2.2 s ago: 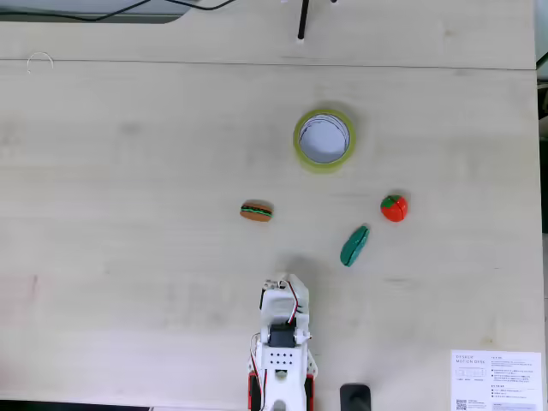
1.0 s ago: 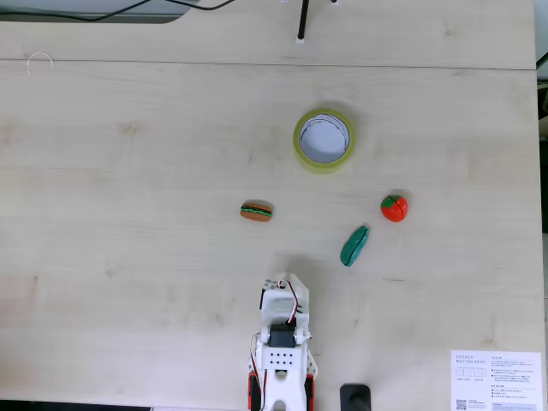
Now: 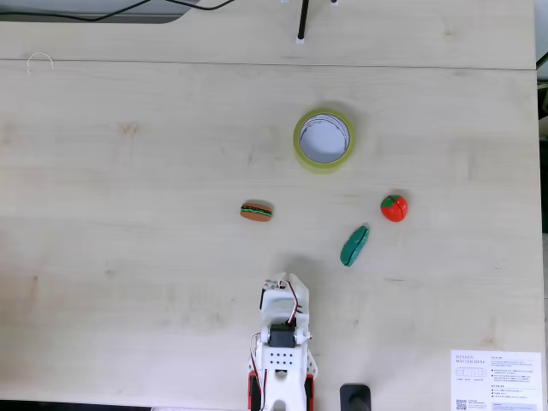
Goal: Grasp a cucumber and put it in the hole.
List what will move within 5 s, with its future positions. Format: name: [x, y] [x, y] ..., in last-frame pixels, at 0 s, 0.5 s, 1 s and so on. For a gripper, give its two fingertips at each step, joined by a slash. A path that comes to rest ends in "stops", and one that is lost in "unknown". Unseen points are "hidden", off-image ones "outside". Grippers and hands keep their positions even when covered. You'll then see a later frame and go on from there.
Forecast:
green toy cucumber: [355, 246] [355, 246] [355, 246] [355, 246] [355, 246] [355, 246] [356, 246] [358, 248] [361, 243] [363, 230] [361, 210]
gripper: [292, 277]/[292, 277] [318, 263]/[312, 260] [332, 254]/[324, 249] [354, 238]/[337, 230] [363, 247]/[335, 231] [367, 249]/[341, 232] [367, 253]/[345, 238] [368, 251]/[360, 246] [366, 253]/[359, 249] [371, 249]/[364, 245] [372, 212]/[364, 208]

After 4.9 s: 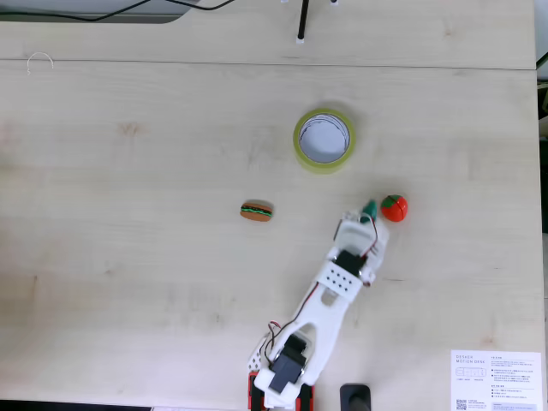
green toy cucumber: [365, 219] [347, 176] [339, 150] [330, 124] hidden hidden [319, 141] stops
gripper: [374, 220]/[367, 216] [356, 177]/[348, 175] [339, 141]/[331, 139] [336, 128]/[328, 126] [338, 122]/[301, 109] [337, 125]/[289, 107] [340, 157]/[321, 148] [337, 194]/[324, 188] [322, 242]/[312, 237] [315, 266]/[305, 262] [315, 268]/[305, 263]

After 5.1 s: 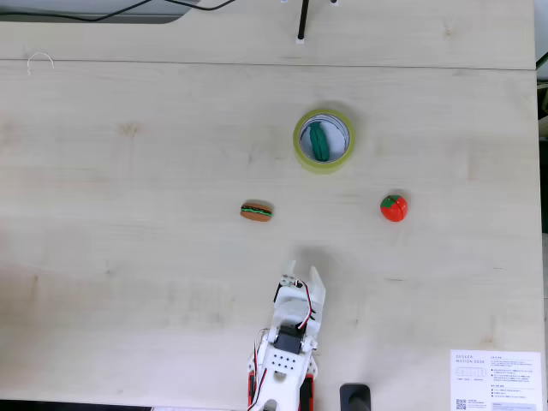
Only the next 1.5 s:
gripper: [314, 268]/[305, 264] [310, 281]/[303, 278] [308, 287]/[304, 285] [308, 288]/[308, 288]

